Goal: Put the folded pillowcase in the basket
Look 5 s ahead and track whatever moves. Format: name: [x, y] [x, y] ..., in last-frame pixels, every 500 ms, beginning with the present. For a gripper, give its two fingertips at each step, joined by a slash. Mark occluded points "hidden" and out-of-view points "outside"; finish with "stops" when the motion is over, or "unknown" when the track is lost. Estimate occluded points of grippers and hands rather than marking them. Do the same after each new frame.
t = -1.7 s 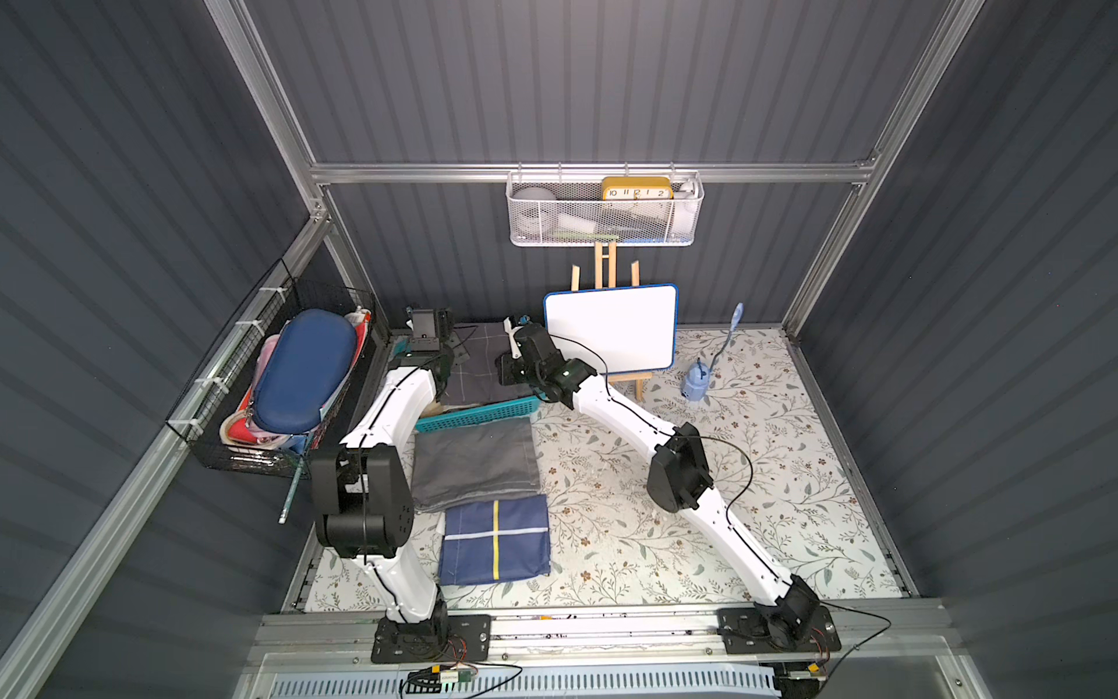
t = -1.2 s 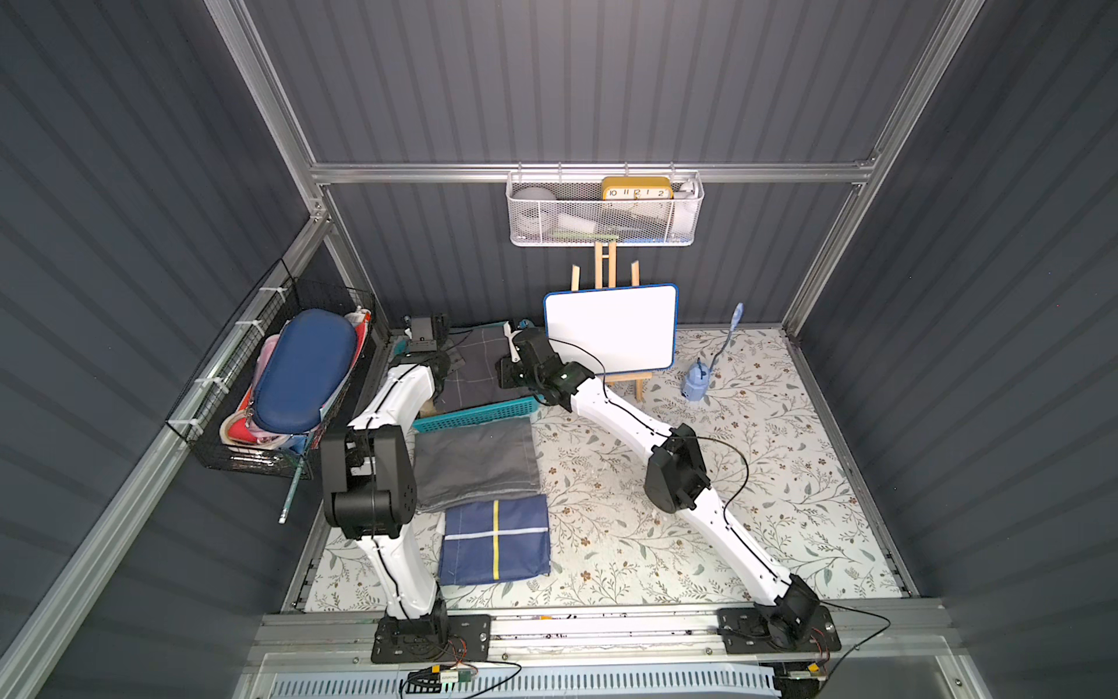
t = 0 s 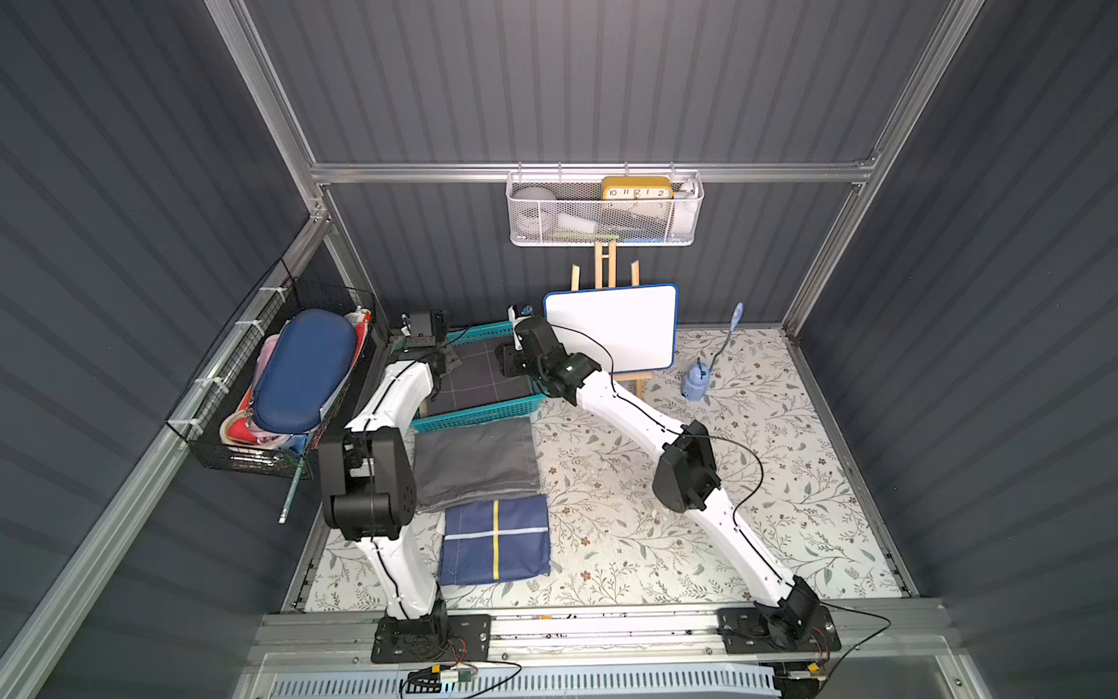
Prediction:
plain gray pillowcase: [475, 463] [475, 463] [475, 463] [475, 463] [476, 464] [477, 464] [478, 465] [480, 464] [480, 464] [494, 462] [513, 459]
navy striped pillowcase: [494, 540] [494, 540] [494, 540] [494, 540] [494, 540] [494, 540] [494, 540] [494, 540] [494, 540] [503, 544] [515, 550]
robot's left gripper: [424, 367]/[446, 356] [447, 378]/[469, 367] [436, 388]/[459, 375] [430, 377]/[459, 359] [413, 410]/[453, 388] [405, 418]/[444, 392] [411, 426]/[448, 400] [425, 426]/[461, 403] [418, 423]/[454, 399] [419, 425]/[455, 401] [432, 432]/[467, 409]
robot's right gripper: [494, 352]/[511, 348] [481, 378]/[497, 373] [498, 374]/[515, 371] [499, 366]/[517, 361] [539, 410]/[558, 401] [523, 448]/[548, 436] [523, 455]/[548, 443] [568, 458]/[594, 451] [507, 456]/[532, 442] [503, 466]/[527, 452] [568, 456]/[594, 447]

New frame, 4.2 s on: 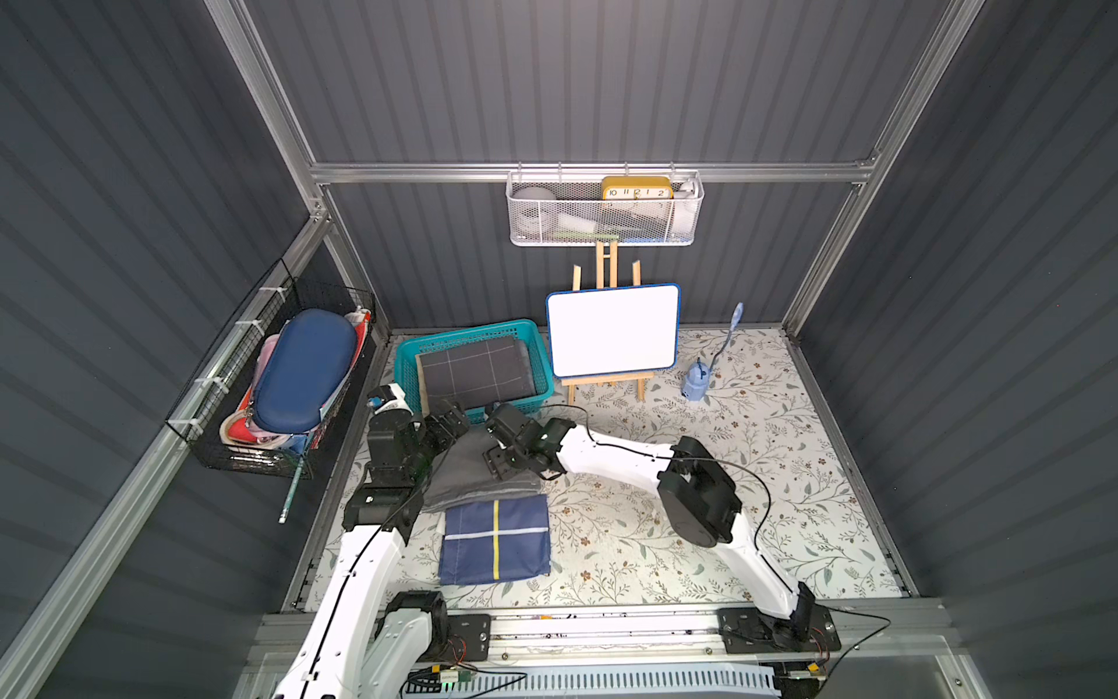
plain gray pillowcase: [480, 465] [500, 461] [520, 458] [543, 452] [569, 448] [585, 447] [587, 447] [589, 449] [569, 412] [522, 348] [472, 339]
navy striped pillowcase: [494, 540] [507, 546] [519, 552] [529, 556] stops
robot's left gripper: [419, 425]/[455, 401] [420, 425]/[457, 401] [437, 434]/[472, 411] [459, 458]/[494, 438] [495, 457]/[529, 443] [518, 452]/[550, 442] [533, 450]/[556, 444] [548, 446]/[556, 444] [534, 408]/[536, 407] [486, 350]/[488, 350] [436, 345]/[438, 344]
robot's right gripper: [489, 466]/[513, 450] [532, 458]/[557, 447] [568, 450]/[594, 440] [545, 464]/[570, 455] [600, 453]/[627, 452] [622, 443]/[649, 444] [618, 441]/[640, 445] [625, 449]/[627, 449] [603, 414]/[605, 414] [557, 345]/[559, 345] [500, 338]/[502, 337]

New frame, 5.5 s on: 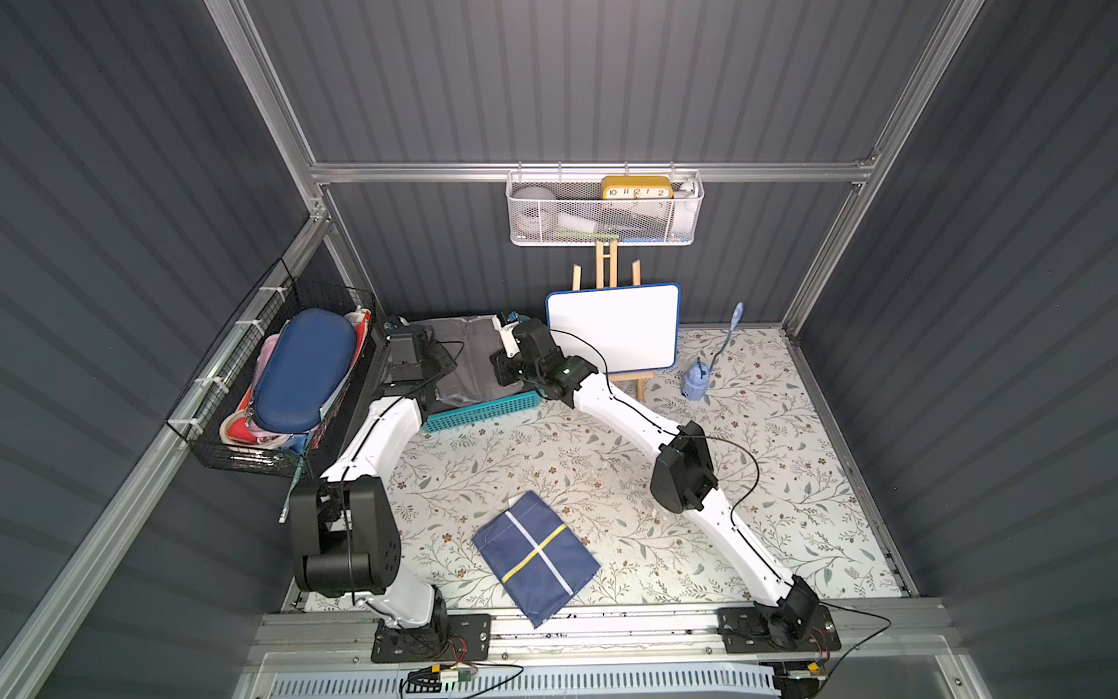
navy striped pillowcase: [536, 557] [536, 557] [536, 557] [536, 557] [536, 557] [536, 557] [536, 557] [536, 557] [536, 552] [556, 516] [570, 493]
robot's left gripper: [432, 355]/[433, 355] [433, 366]/[434, 366] [423, 372]/[437, 362] [406, 372]/[429, 354] [436, 383]/[458, 367] [428, 393]/[451, 376] [433, 381]/[463, 362] [425, 401]/[462, 381] [427, 403]/[467, 383] [443, 409]/[482, 392] [486, 449]/[524, 434]
robot's right gripper: [490, 359]/[492, 358] [496, 361]/[498, 360] [495, 366]/[512, 359] [490, 351]/[515, 340] [479, 385]/[501, 373] [505, 366]/[528, 359] [502, 385]/[528, 371] [555, 521]/[571, 493] [566, 560]/[576, 527] [576, 483]/[593, 458] [590, 455]/[613, 435]

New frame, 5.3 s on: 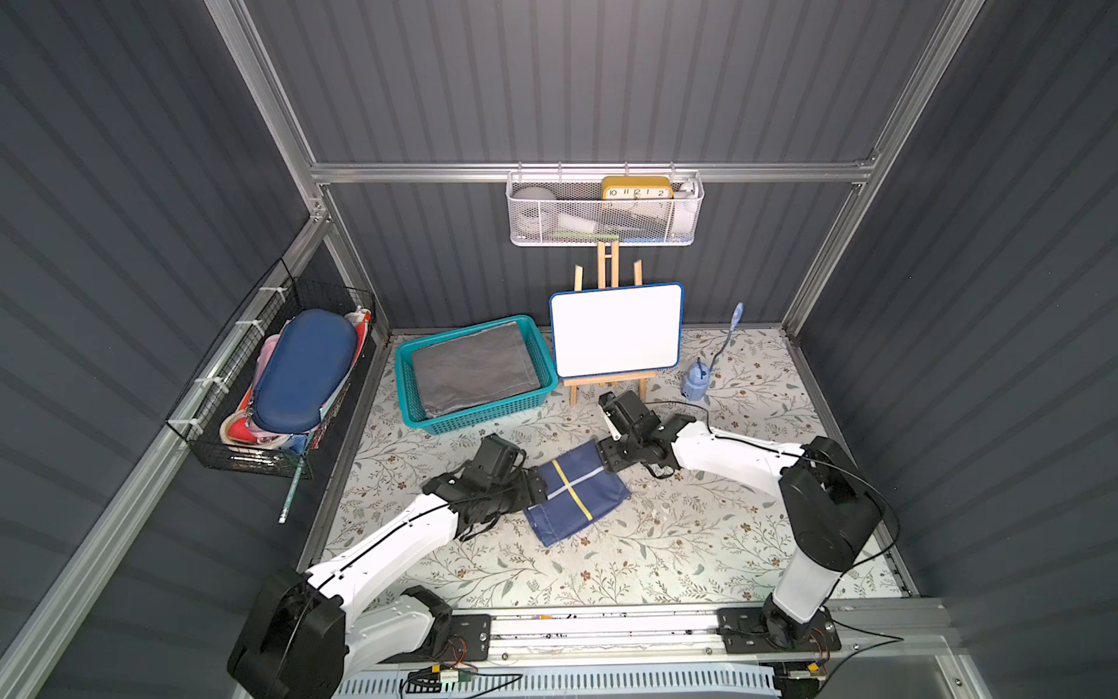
navy striped pillowcase: [571, 491] [574, 490] [574, 488] [572, 473] [544, 421] [495, 369] [472, 367] [473, 374] stops
robot's left gripper: [503, 499]/[543, 486] [526, 516]/[556, 508] [536, 506]/[544, 503] [541, 488]/[542, 487] [525, 426]/[526, 426] [465, 370]/[467, 369] [444, 376]/[446, 375] [442, 387]/[447, 384] [418, 370]/[442, 353] [442, 394]/[465, 379] [427, 398]/[451, 380]
robot's right gripper: [601, 456]/[626, 443] [601, 474]/[622, 466] [600, 479]/[608, 476] [603, 468]/[603, 468] [569, 414]/[569, 414] [507, 357]/[508, 357] [492, 364]/[493, 364] [504, 372]/[509, 370] [495, 354]/[511, 347] [484, 379]/[499, 372] [505, 373]/[521, 367]

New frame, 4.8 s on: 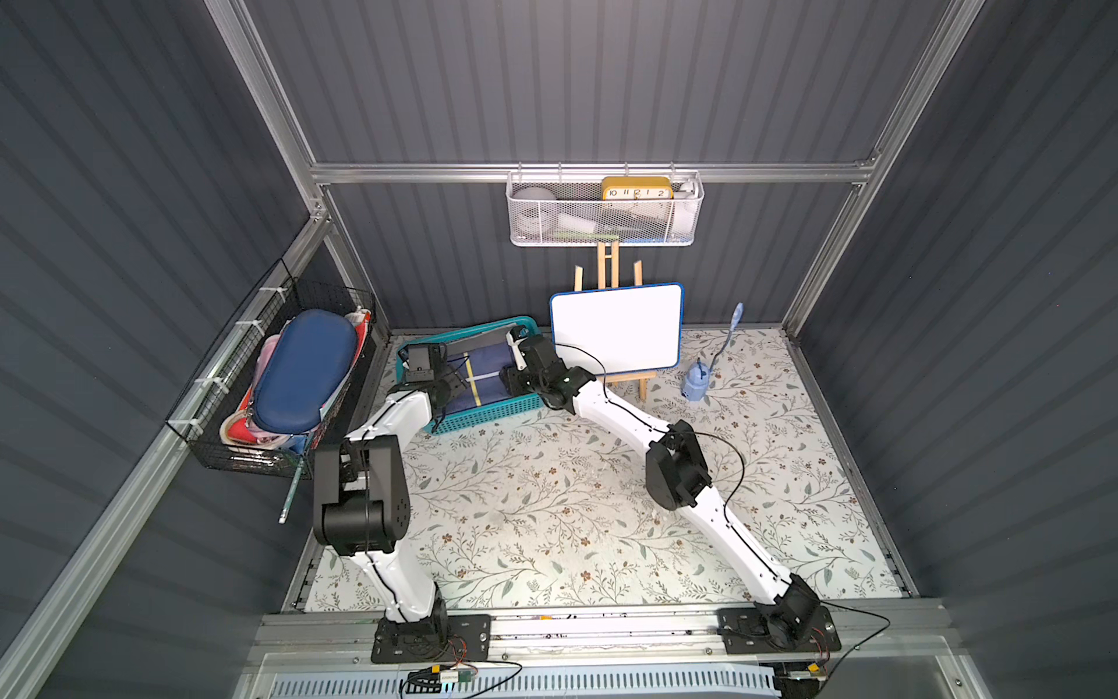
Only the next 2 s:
robot's left gripper: [434, 397]/[457, 380] [418, 408]/[452, 383] [406, 427]/[448, 410] [424, 428]/[467, 423] [442, 415]/[484, 417]
robot's right gripper: [499, 375]/[514, 369] [523, 370]/[543, 361] [642, 398]/[683, 389] [721, 415]/[766, 419] [732, 410]/[776, 416]

